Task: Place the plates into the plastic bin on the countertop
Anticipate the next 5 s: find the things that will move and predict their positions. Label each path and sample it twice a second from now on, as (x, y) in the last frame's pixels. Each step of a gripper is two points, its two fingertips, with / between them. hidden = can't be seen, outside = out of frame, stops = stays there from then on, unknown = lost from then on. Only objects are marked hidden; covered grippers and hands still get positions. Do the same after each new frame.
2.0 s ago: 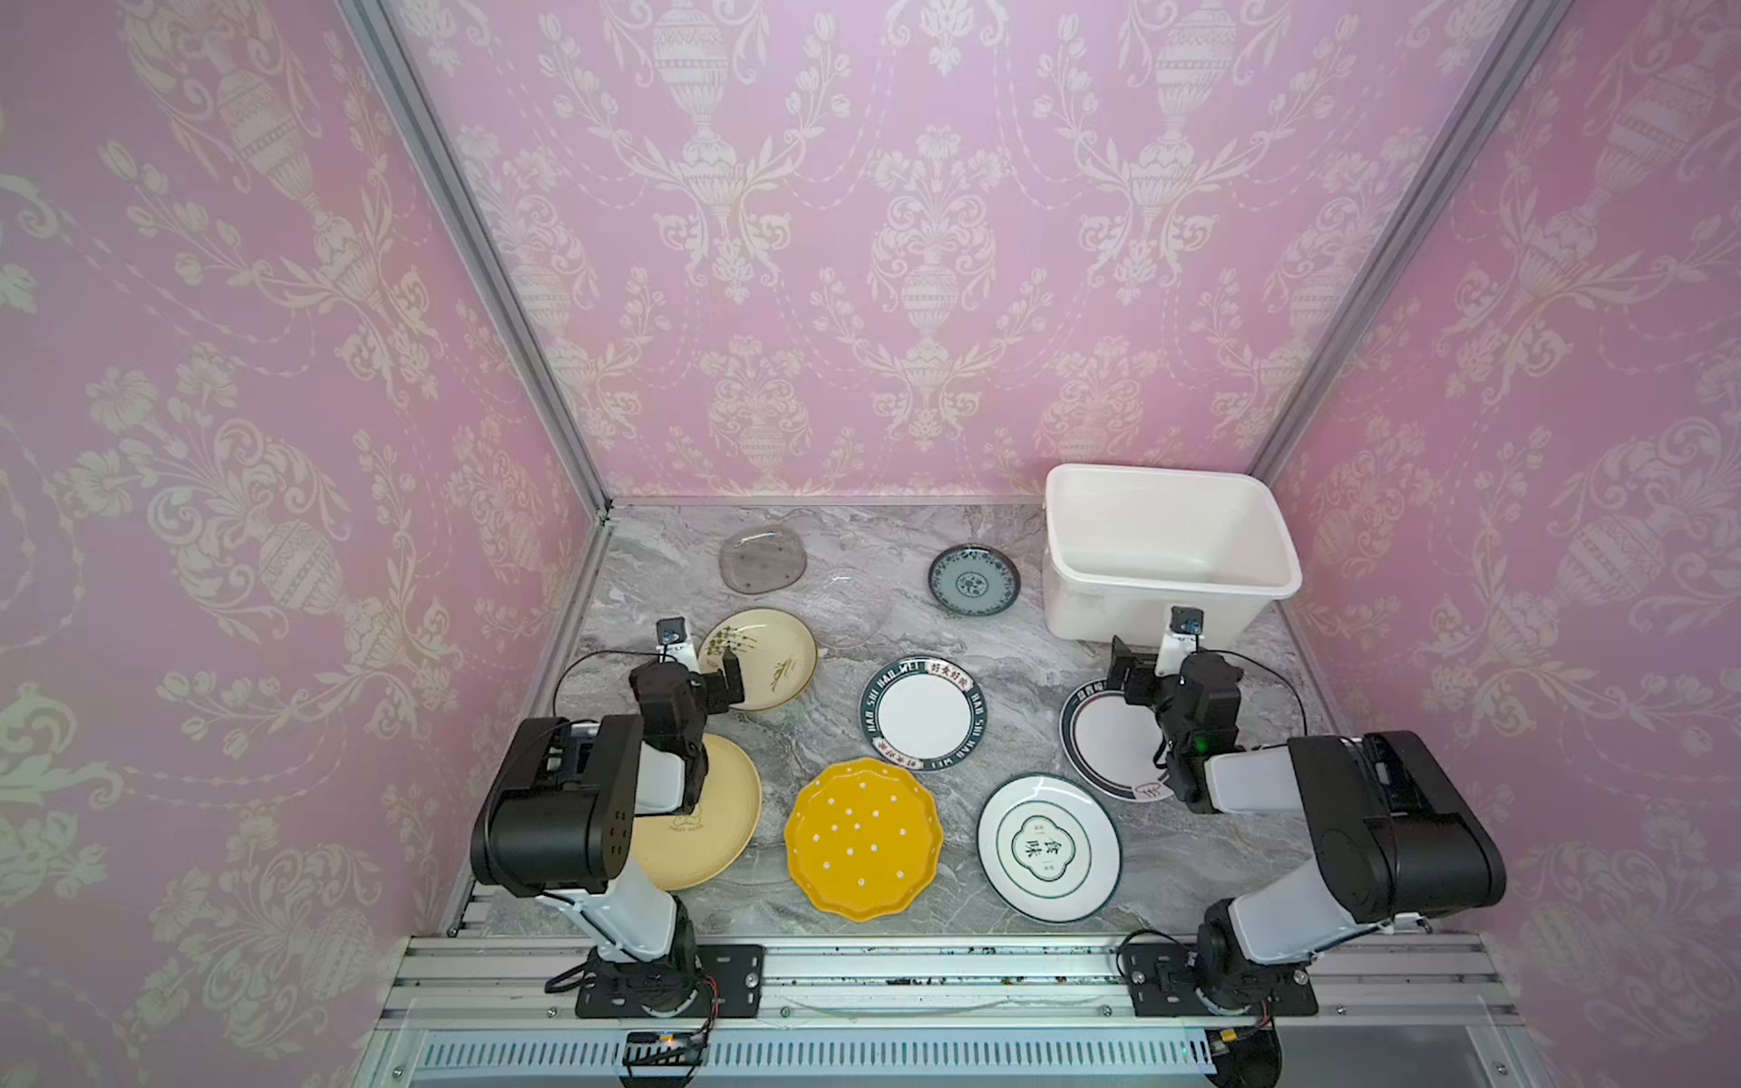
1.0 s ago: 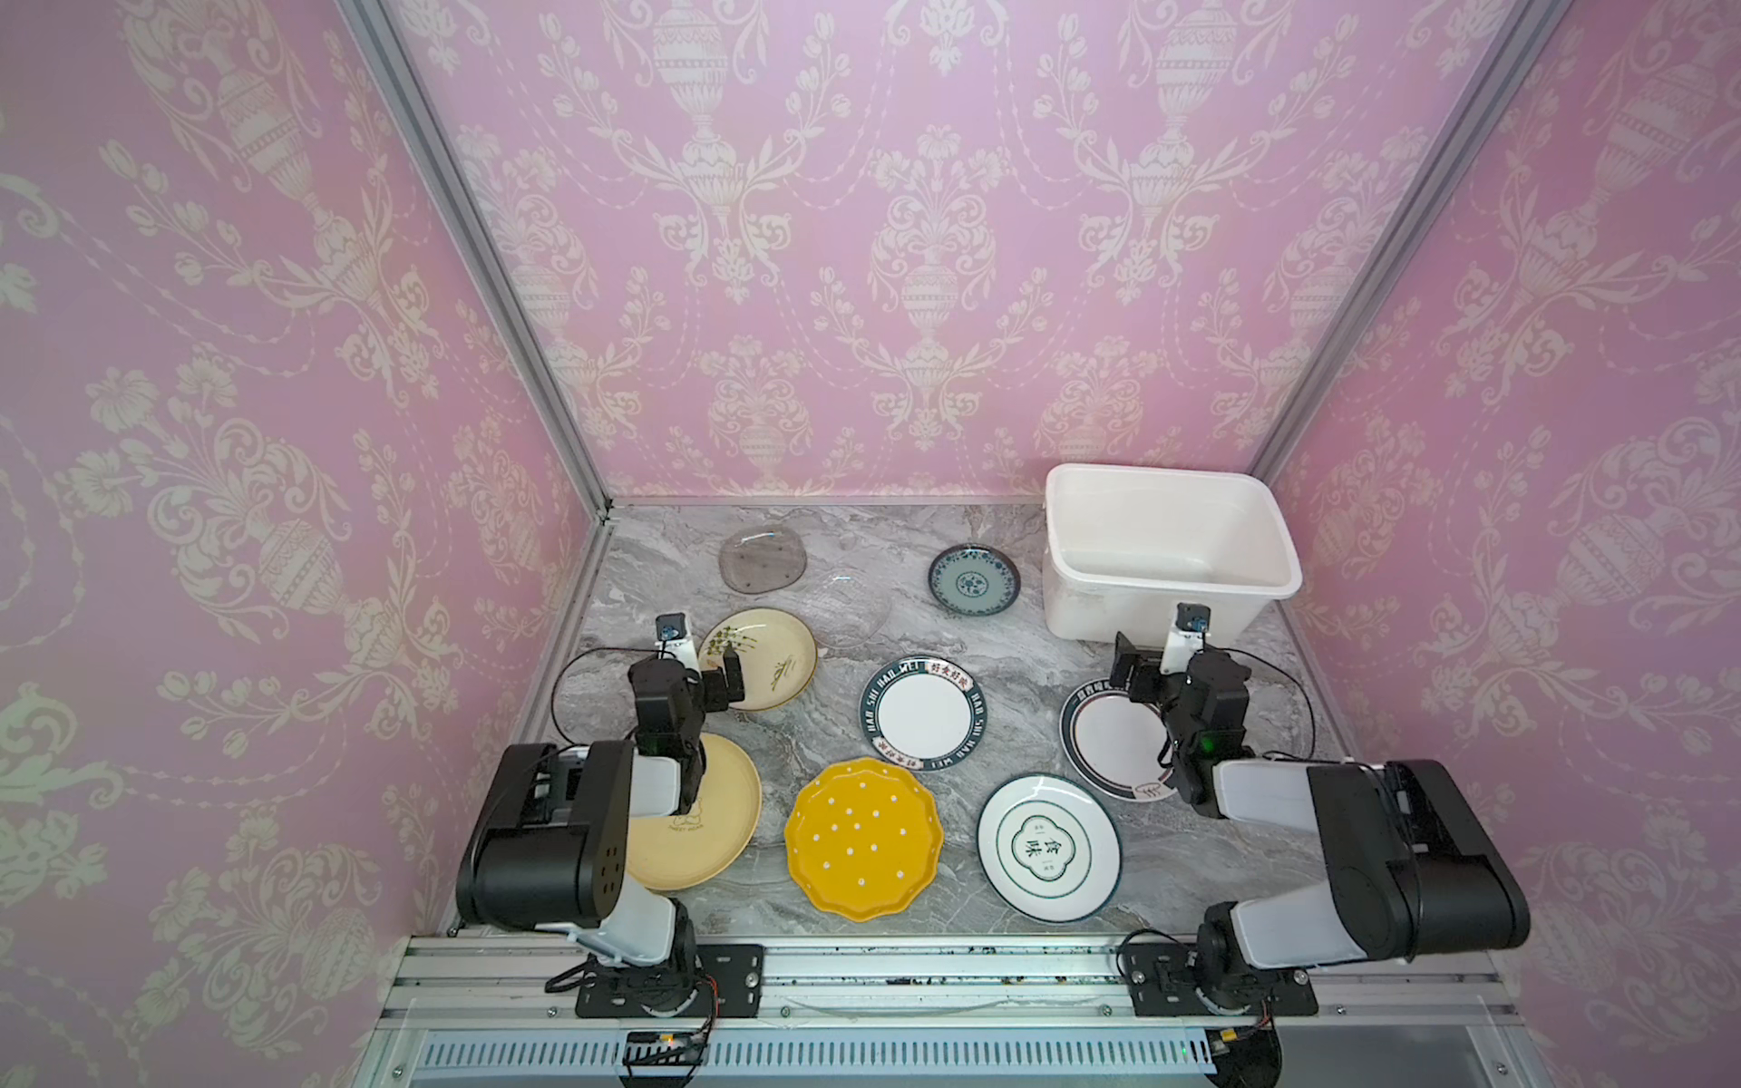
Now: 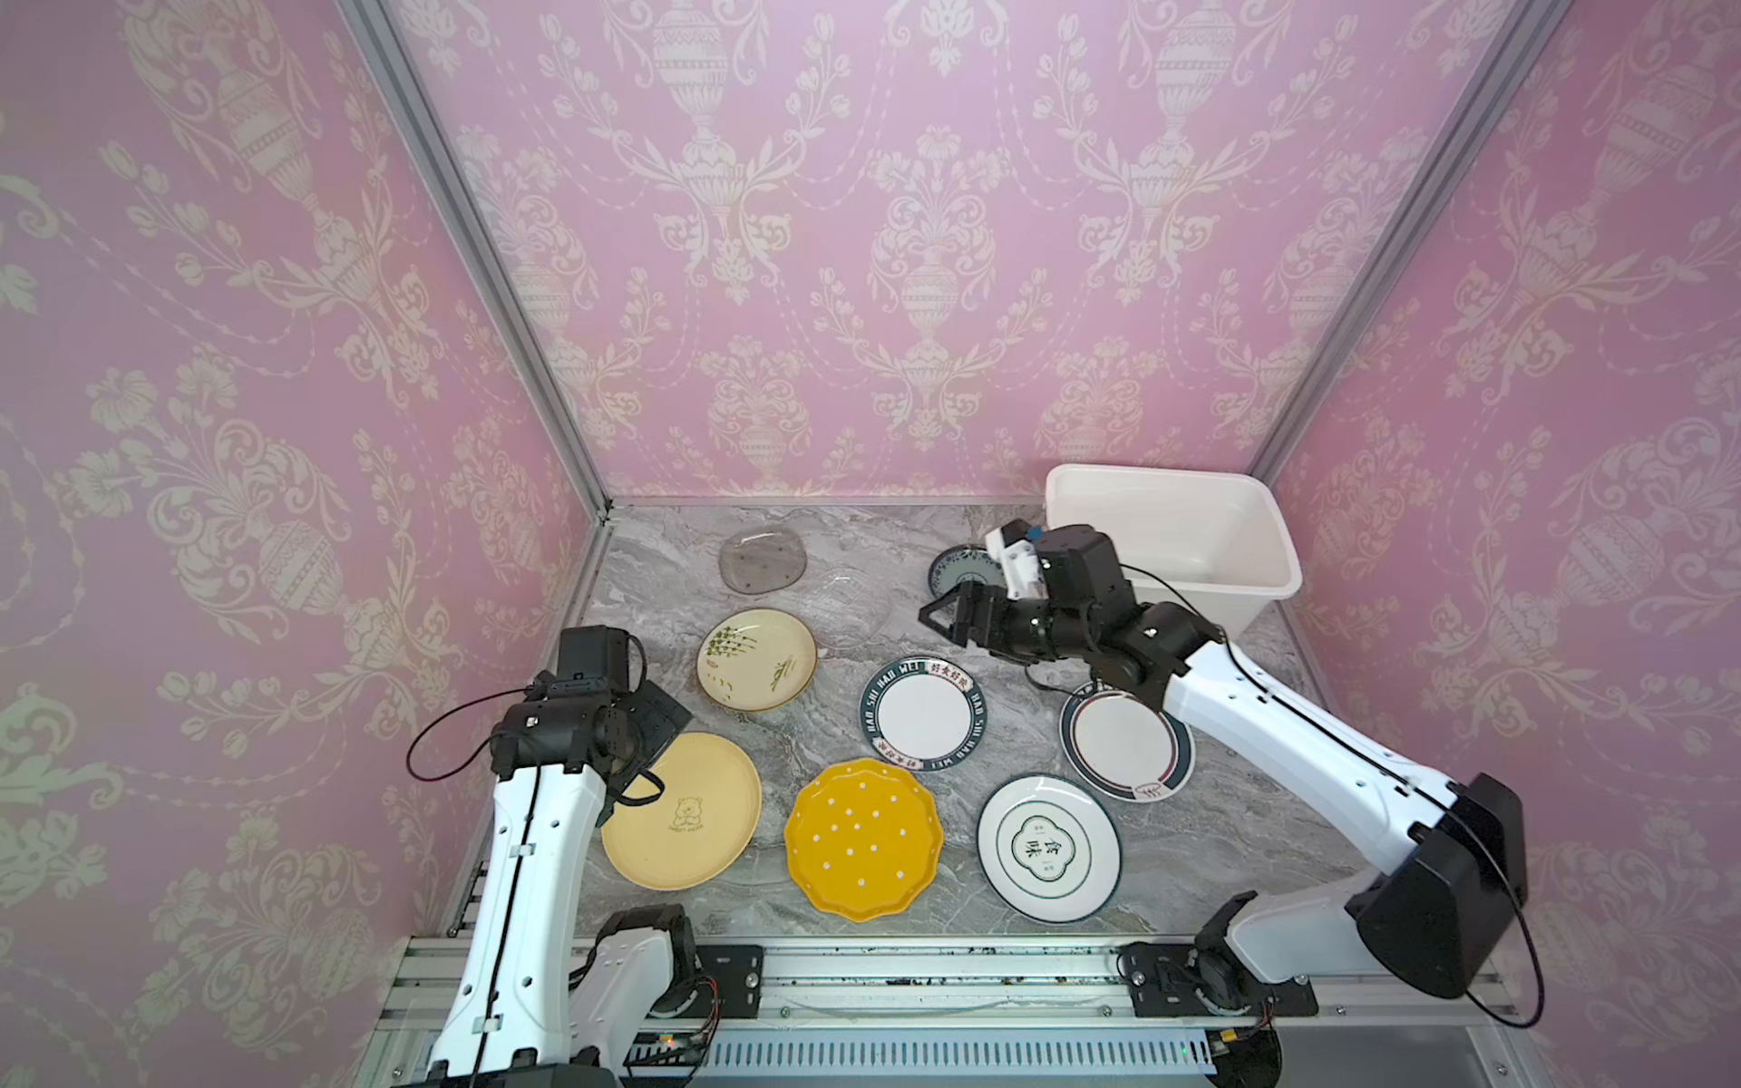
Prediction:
pale yellow plate: (683, 811) (683, 811) (683, 811) (683, 810) (708, 759) (812, 594) (970, 507) (1038, 513) (1106, 519) (1135, 534) (1119, 559)
robot's left gripper: (610, 790)/(667, 723) (571, 814)/(630, 735) (567, 815)/(629, 736) (570, 809)/(633, 733) (587, 731)/(643, 662) (653, 566)/(710, 507) (827, 524)/(903, 505) (907, 549)/(989, 553) (916, 560)/(998, 566) (922, 572)/(1002, 579) (925, 580)/(1003, 587)
robot's right gripper: (921, 616)/(964, 631) (761, 775)/(799, 769) (747, 783)/(777, 780) (747, 790)/(755, 789) (763, 767)/(765, 766) (888, 585)/(890, 585) (1078, 514)/(1080, 514) (1189, 522)/(1191, 523) (1203, 542)/(1205, 544) (1183, 552)/(1184, 553) (1172, 576)/(1173, 576)

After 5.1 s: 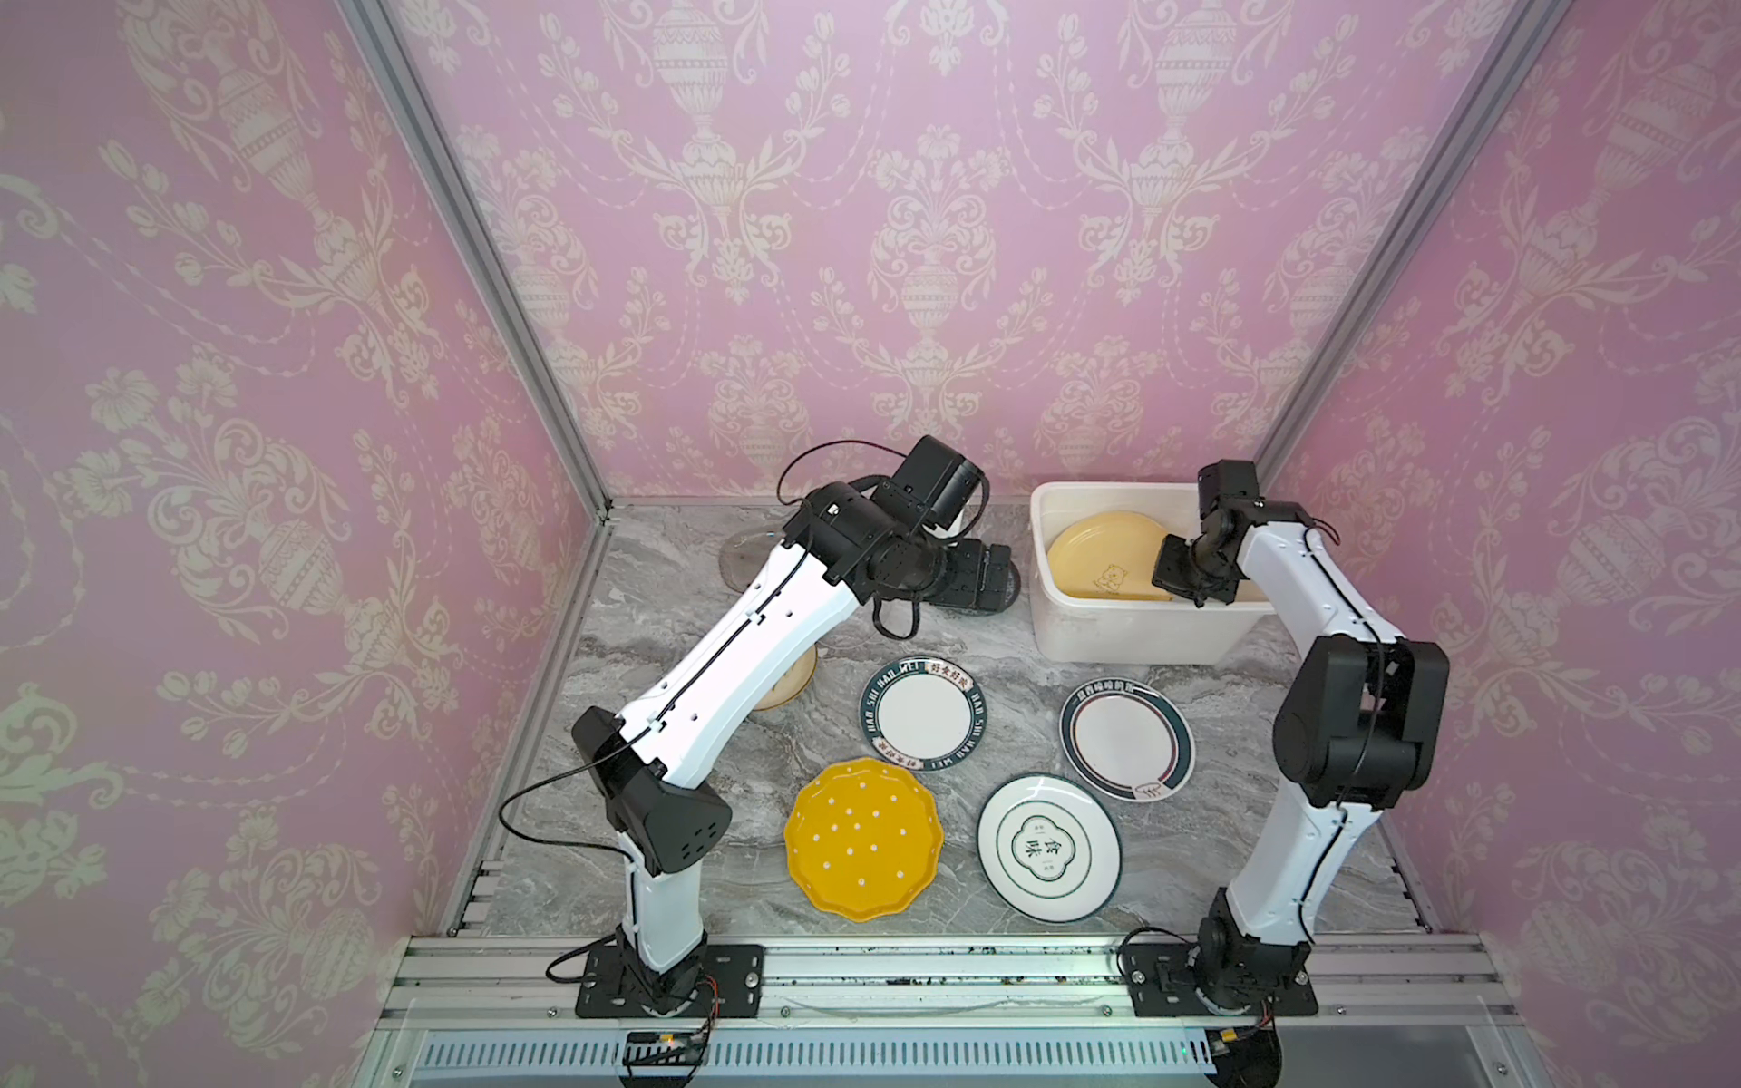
pale yellow plate: (1115, 566) (1100, 581) (1099, 592) stops
robot's left gripper: (924, 581)/(1003, 588) (907, 601)/(985, 608) (907, 599)/(985, 607) (905, 599)/(983, 606) (898, 604)/(975, 610) (854, 604)/(931, 600) (742, 722)/(811, 683) (749, 825)/(818, 789) (751, 843)/(820, 814) (769, 868)/(831, 833) (787, 861)/(839, 826)
robot's right gripper: (1172, 587)/(1173, 587) (1160, 599)/(1162, 600) (1149, 613)/(1151, 613) (1142, 617)/(1157, 620) (1136, 611)/(1176, 617) (1135, 551)/(1204, 568) (1074, 589)/(1138, 604) (969, 787)/(1027, 795) (918, 799)/(967, 819) (902, 806)/(949, 830) (887, 807)/(930, 832)

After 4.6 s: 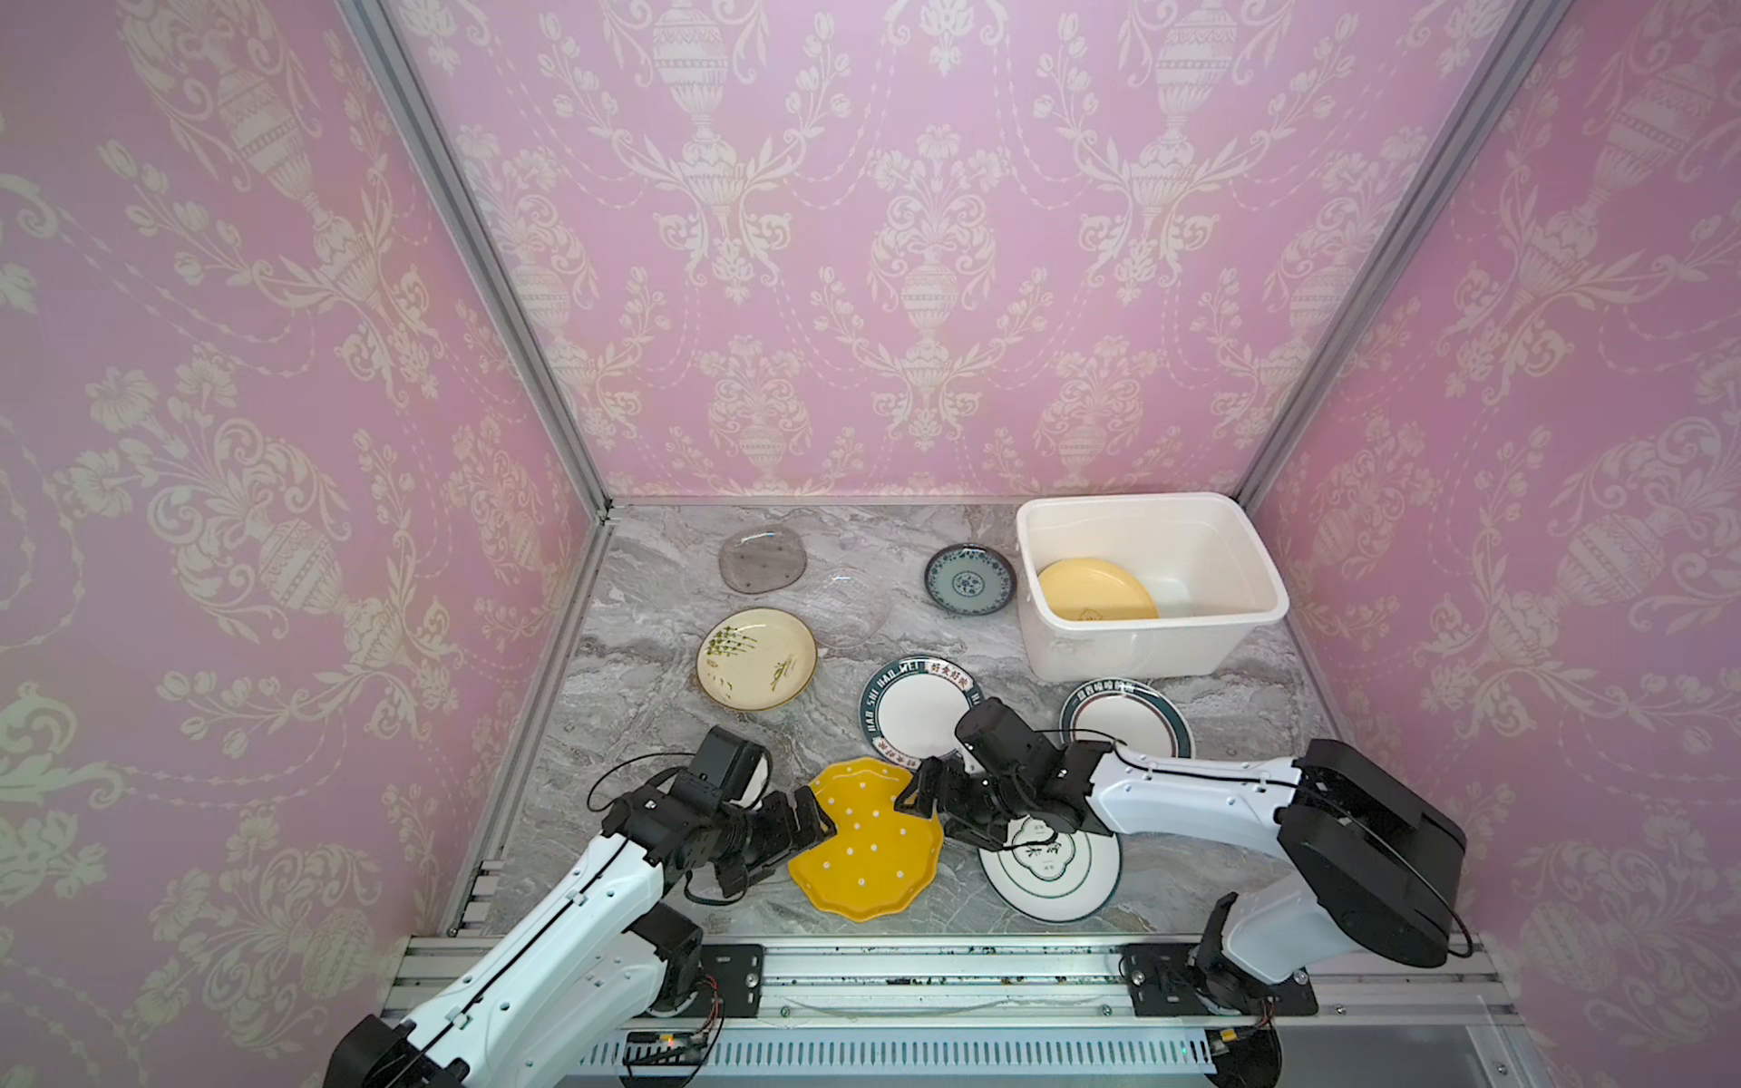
orange dotted scalloped plate: (862, 838) (862, 835) (852, 816) (845, 811) (838, 805) (888, 761) (971, 677) (1038, 592) (1109, 546) (1117, 555) (1109, 573)
robot's left gripper: (774, 868)/(834, 832) (787, 861)/(837, 827) (788, 864)/(837, 830) (786, 866)/(836, 832) (786, 867)/(836, 832) (789, 825)/(839, 791) (780, 729)/(836, 704) (786, 697)/(845, 676) (840, 668)/(901, 654) (871, 659)/(930, 647) (876, 669)/(935, 659)
robot's right gripper: (897, 806)/(943, 831) (888, 806)/(929, 831) (884, 800)/(914, 820) (886, 806)/(905, 818) (889, 814)/(897, 819) (923, 794)/(931, 798) (1027, 696)/(1036, 700) (1101, 607)/(1109, 613) (1169, 565)/(1175, 573) (1163, 571)/(1171, 578) (1157, 587)/(1165, 594)

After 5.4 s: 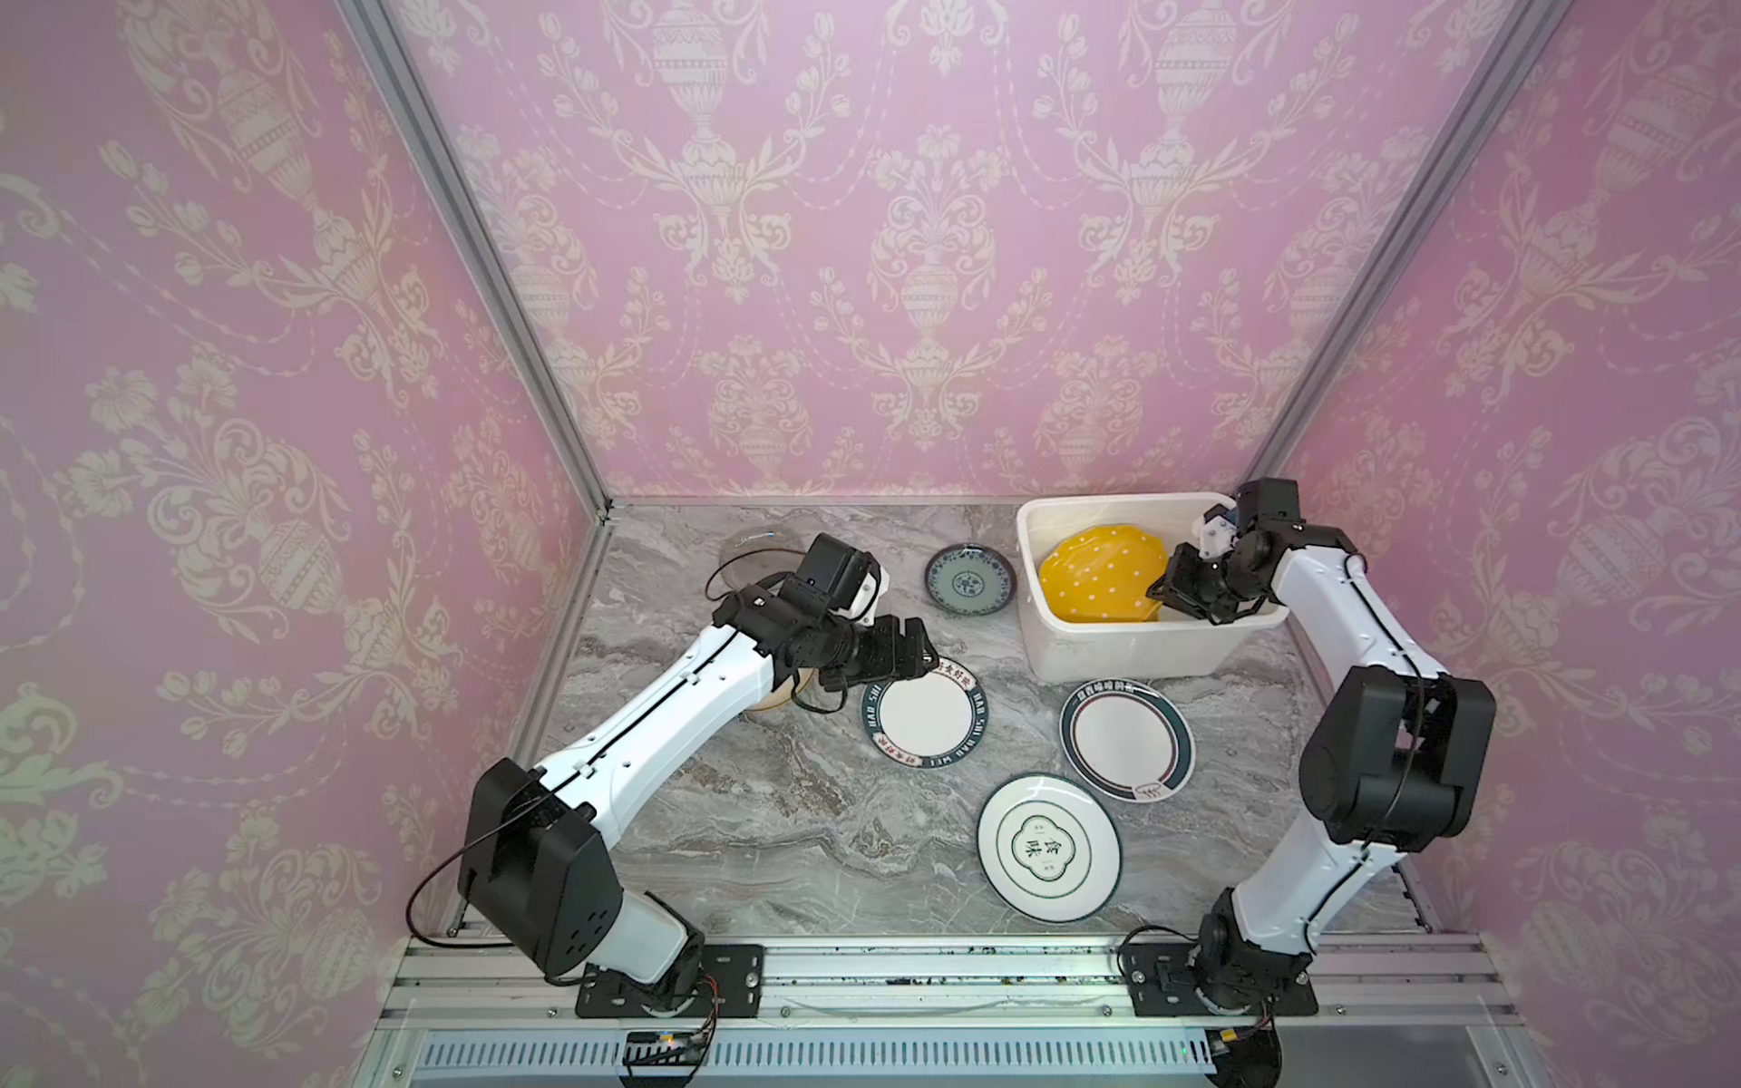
robot's left gripper: (878, 673)/(937, 662) (880, 672)/(939, 662) (880, 673)/(939, 663) (881, 676)/(939, 666) (883, 675)/(941, 665) (880, 673)/(940, 663) (858, 656)/(921, 647) (815, 745)/(879, 731) (814, 774)/(858, 728) (824, 768)/(867, 722) (834, 737)/(879, 705)
robot's right gripper: (1150, 592)/(1158, 597) (1145, 593)/(1154, 598) (1147, 597)/(1156, 601) (1149, 600)/(1160, 604) (1126, 619)/(1149, 628) (1121, 590)/(1157, 604) (1132, 586)/(1173, 603) (1070, 729)/(1102, 751) (1012, 735)/(1035, 761) (986, 733)/(1009, 761) (968, 723)/(987, 752)

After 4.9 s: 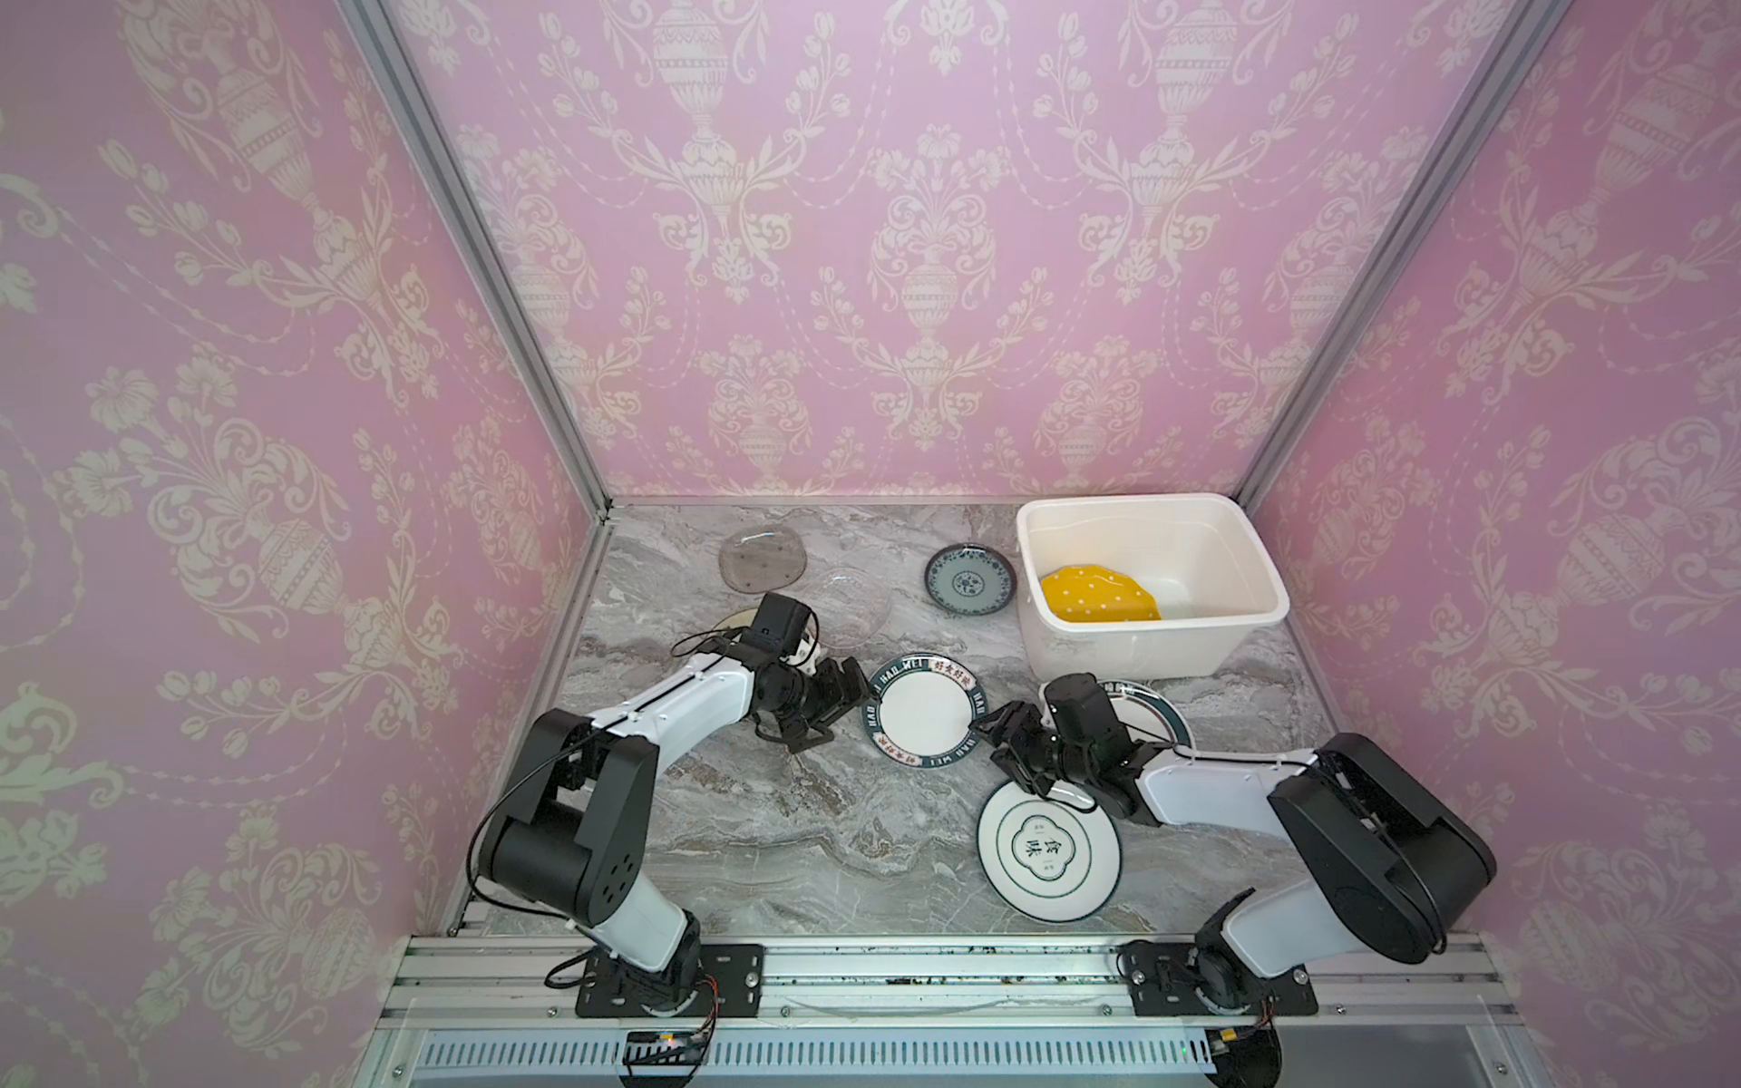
robot's left gripper: (834, 736)/(879, 701) (847, 725)/(885, 698) (855, 728)/(887, 704) (854, 721)/(886, 698) (814, 691)/(853, 670) (808, 721)/(842, 708) (827, 741)/(854, 728) (854, 740)/(866, 731) (864, 732)/(867, 729) (866, 715)/(868, 713) (870, 716)/(873, 714)
robot's right gripper: (972, 726)/(991, 755) (950, 711)/(963, 736) (953, 723)/(957, 732) (954, 733)/(955, 735) (970, 711)/(971, 712) (1009, 728)/(1011, 729) (1004, 742)/(1005, 743) (976, 725)/(977, 727) (960, 727)/(961, 728) (960, 720)/(977, 725) (961, 689)/(970, 692)

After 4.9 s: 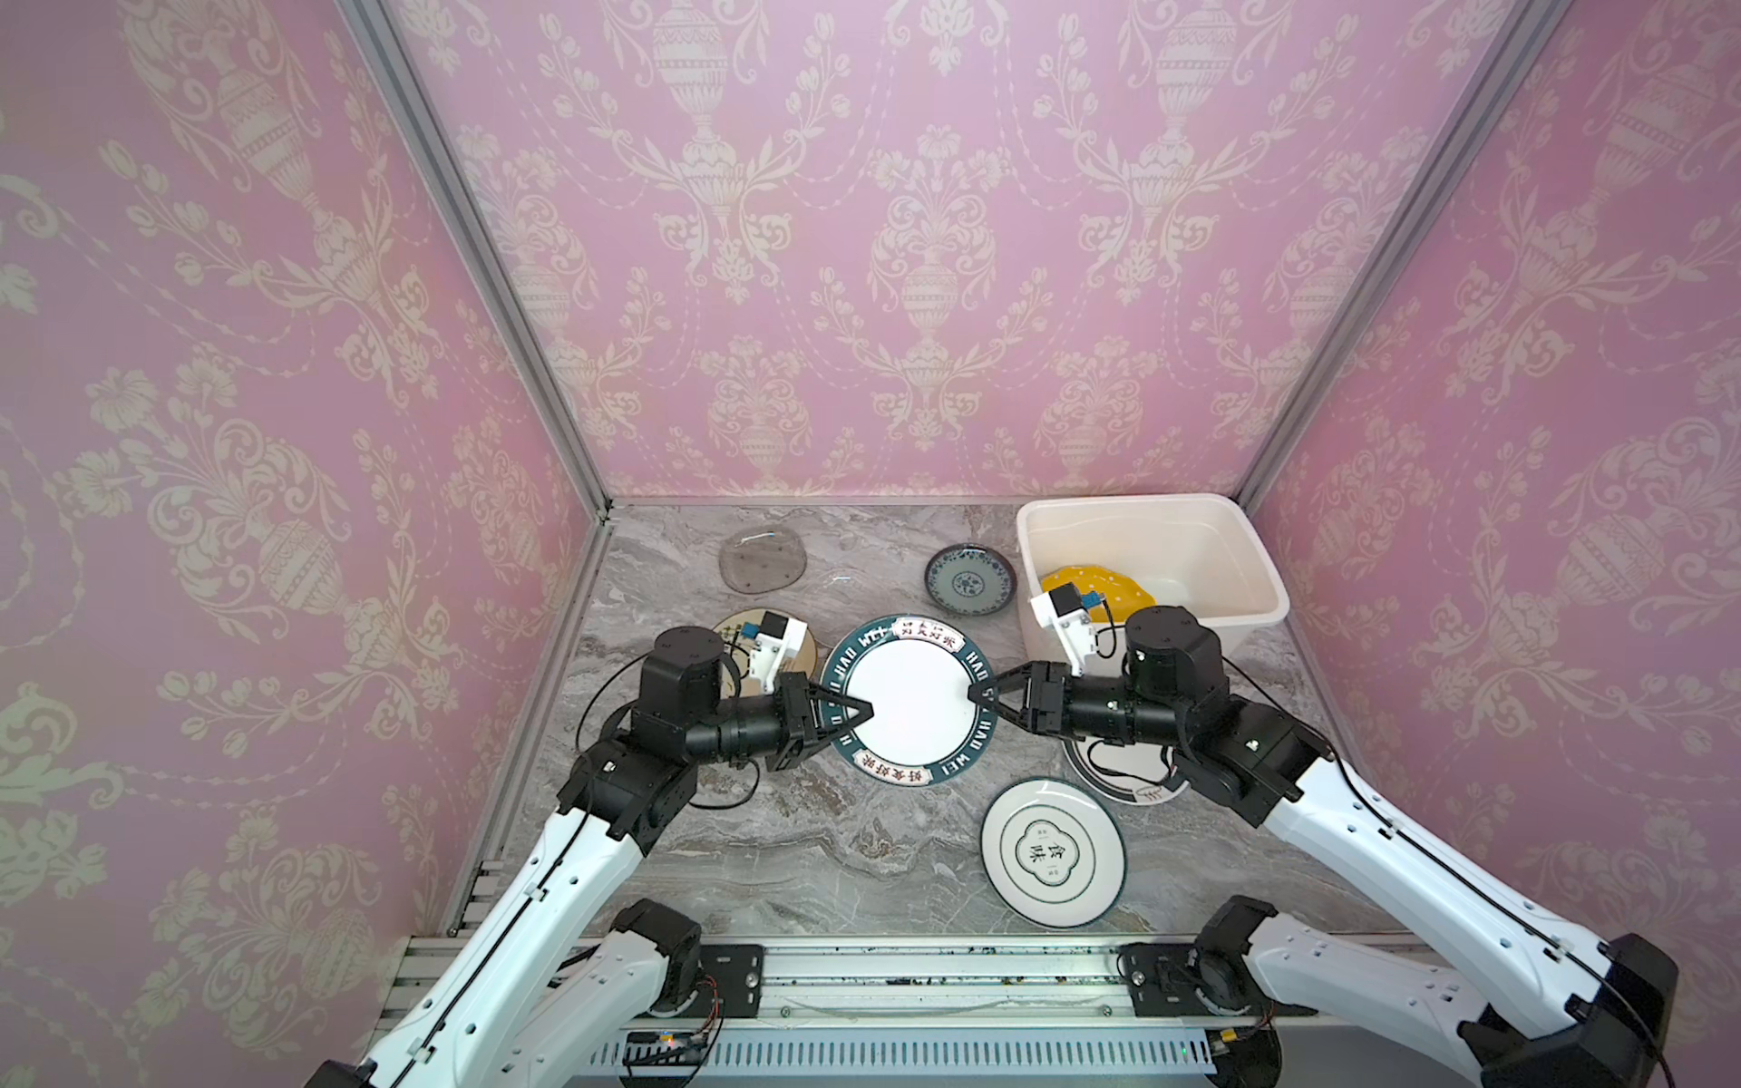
white plate with green lettered rim: (909, 699) (915, 697) (924, 691) (961, 668) (1063, 573) (1122, 548) (1116, 562) (1097, 574) (1091, 589) stops
robot's left gripper: (870, 714)/(872, 712) (877, 714)/(879, 711) (881, 707)/(890, 695) (877, 696)/(898, 670) (877, 692)/(899, 666) (866, 683)/(898, 657) (886, 665)/(922, 636) (915, 656)/(954, 627) stops
robot's right gripper: (969, 692)/(981, 697) (960, 690)/(962, 692) (970, 680)/(971, 681) (1007, 661)/(1009, 662) (1104, 575)/(1106, 577) (1177, 549)/(1180, 551) (1154, 564)/(1156, 566) (1132, 575)/(1135, 576) (1124, 585)/(1127, 587) stops

